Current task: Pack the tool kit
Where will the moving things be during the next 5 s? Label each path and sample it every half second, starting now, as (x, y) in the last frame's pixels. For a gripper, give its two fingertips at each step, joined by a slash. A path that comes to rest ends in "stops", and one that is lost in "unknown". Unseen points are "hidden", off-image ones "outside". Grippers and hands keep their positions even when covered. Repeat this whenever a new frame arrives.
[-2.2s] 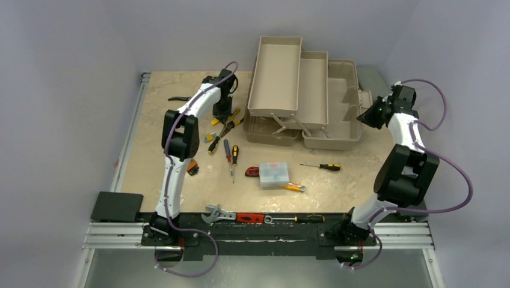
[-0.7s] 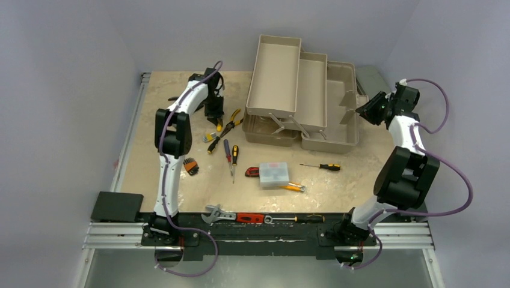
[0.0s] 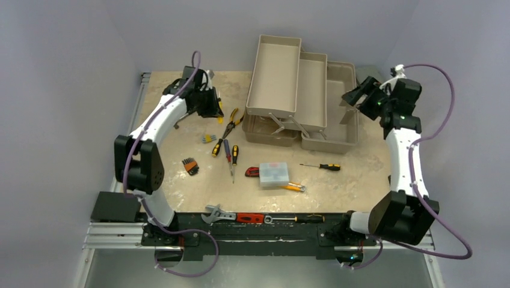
yellow-handled screwdriver: (219, 111) (225, 106) (240, 96) (267, 82) (272, 95) (266, 95) stops
clear plastic parts box: (273, 175) (273, 175) (273, 175) (273, 175) (273, 175) (273, 175) (273, 174) (273, 173) (272, 171) (273, 163) (298, 133)
robot's left gripper: (220, 116)/(222, 116) (226, 139)/(227, 138) (243, 96)/(245, 95) (258, 92)/(272, 89) (237, 96)/(258, 94) (219, 149)/(238, 147) (237, 174)/(253, 172) (252, 180)/(263, 177) (255, 175)/(263, 173) (231, 168)/(246, 169) (200, 167)/(222, 165)
robot's right gripper: (344, 95)/(356, 104) (285, 123)/(294, 122) (291, 124)/(303, 123) (297, 141)/(316, 145) (282, 168)/(302, 170) (275, 172)/(293, 174) (280, 175)/(292, 182) (275, 176)/(283, 183) (274, 177)/(275, 181) (275, 170)/(277, 173) (293, 141)/(300, 140)

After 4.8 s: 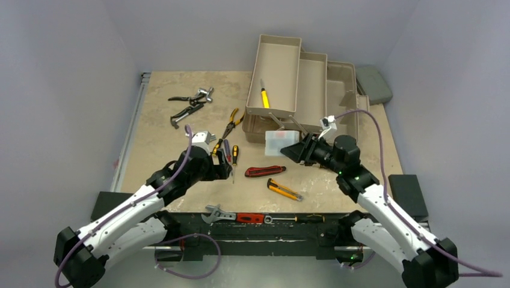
clear plastic parts box: (281, 143) (326, 116) hidden hidden hidden (325, 95) stops
robot's left gripper: (211, 168)/(230, 167) (192, 168)/(214, 165) (205, 168)/(227, 169) (217, 169)/(237, 172) (218, 170)/(237, 173) (213, 169)/(233, 173) (214, 168)/(234, 174) (216, 171)/(235, 177) stops
robot's right gripper: (282, 150)/(287, 151) (320, 124)/(329, 124) (342, 111)/(352, 112) (333, 109)/(340, 112) (328, 91)/(339, 99) (350, 92)/(367, 102) (359, 140)/(372, 154) (339, 172)/(343, 184) (354, 112)/(364, 127) (336, 87)/(344, 103) (329, 93)/(331, 99)

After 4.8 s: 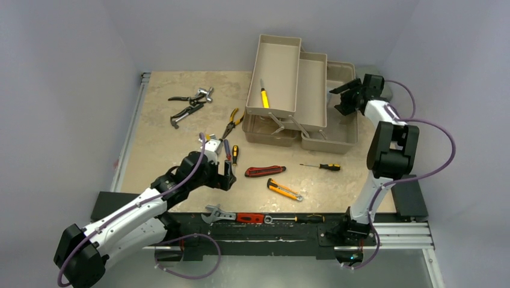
black and yellow screwdriver: (321, 166) (321, 166) (321, 166) (321, 166) (321, 166) (321, 166) (321, 166) (322, 164) (324, 129) (324, 94) (297, 99)
robot's left gripper: (216, 172)/(235, 178) (216, 172)/(235, 178) (216, 173)/(235, 178) (216, 172)/(235, 178) (216, 172)/(235, 178) (216, 173)/(235, 179) (217, 172)/(235, 179) (217, 172)/(235, 178) (217, 174)/(235, 180) (225, 173)/(243, 181) (228, 171)/(246, 179)
robot's right gripper: (331, 91)/(335, 103) (324, 84)/(324, 85) (325, 79)/(327, 85) (346, 90)/(355, 101) (344, 157)/(354, 173) (336, 169)/(340, 186) (336, 162)/(337, 176) (336, 161)/(337, 165) (333, 113)/(335, 116) (332, 75)/(335, 76) (301, 82)/(315, 87)

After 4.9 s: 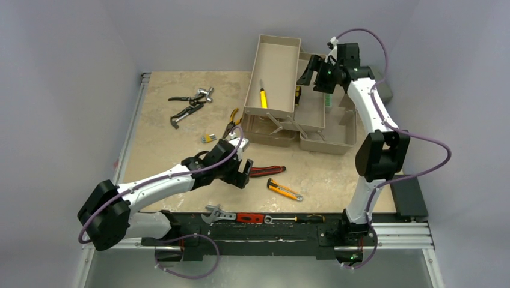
blue and red screwdriver: hidden hidden (229, 159) (228, 159) (225, 160) (220, 159) (228, 120) (257, 76) (272, 84) (278, 86) (281, 85)
robot's left gripper: (229, 171)/(247, 180) (215, 160)/(232, 160) (223, 157)/(234, 156) (223, 149)/(230, 148) (226, 147)/(227, 147) (217, 149)/(219, 149) (225, 110)/(227, 110) (258, 55)/(259, 55) (262, 64)/(276, 59) (245, 60)/(263, 57) (217, 120)/(237, 118)
robot's right gripper: (299, 81)/(314, 87) (309, 92)/(324, 95) (310, 99)/(325, 102) (312, 109)/(327, 110) (320, 135)/(336, 135) (322, 143)/(340, 144) (315, 156)/(332, 159) (315, 154)/(333, 158) (315, 155)/(333, 158) (302, 158)/(317, 158) (275, 182)/(291, 175)

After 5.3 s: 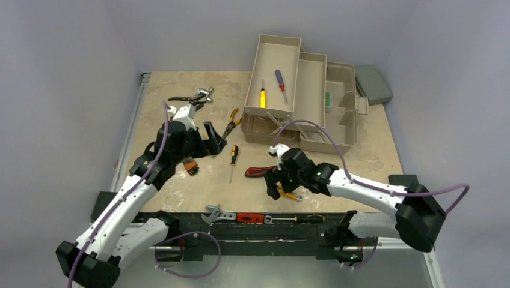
yellow utility knife: (285, 190) (284, 192) (278, 197) (281, 178) (314, 131) (315, 105) (304, 97) stops
robot's left gripper: (205, 144)/(225, 142) (201, 170)/(220, 170) (204, 169)/(222, 171) (205, 169)/(223, 171) (205, 170)/(224, 172) (206, 170)/(224, 173) (206, 171)/(224, 173) (210, 172)/(228, 176) (230, 169)/(247, 181) (245, 166)/(258, 182) (253, 168)/(261, 179)
robot's right gripper: (269, 193)/(285, 182) (271, 195)/(287, 185) (272, 191)/(275, 189) (269, 168)/(273, 167) (314, 116)/(319, 117) (313, 82)/(317, 84) (301, 83)/(309, 85) (316, 88)/(333, 93) (326, 136)/(341, 145) (323, 144)/(340, 151) (322, 146)/(339, 152)

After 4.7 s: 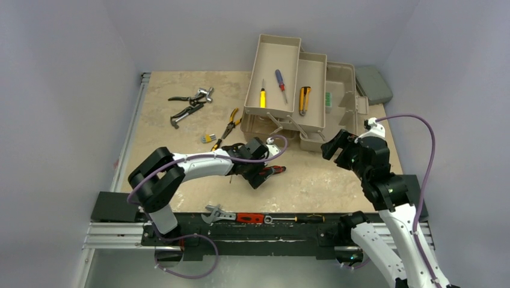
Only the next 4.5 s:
red utility knife: (265, 171) (266, 178) (271, 179) (258, 178) (252, 180) (251, 180) (250, 181) (254, 173) (259, 162) (266, 162)
robot's left gripper: (246, 167)/(258, 182) (257, 173)/(261, 178) (263, 181)/(266, 187) (252, 168)/(256, 173) (247, 165)/(256, 175) (248, 173)/(259, 187) (254, 177)/(258, 183) (257, 182)/(260, 185) (263, 156)/(267, 156) (267, 155)/(271, 155)
robot's right gripper: (323, 145)/(340, 151) (319, 148)/(336, 153) (295, 164)/(305, 168) (267, 171)/(278, 174) (270, 159)/(284, 166) (288, 158)/(302, 165) (297, 159)/(310, 165) (292, 162)/(308, 168) (272, 172)/(284, 172) (260, 171)/(269, 169)

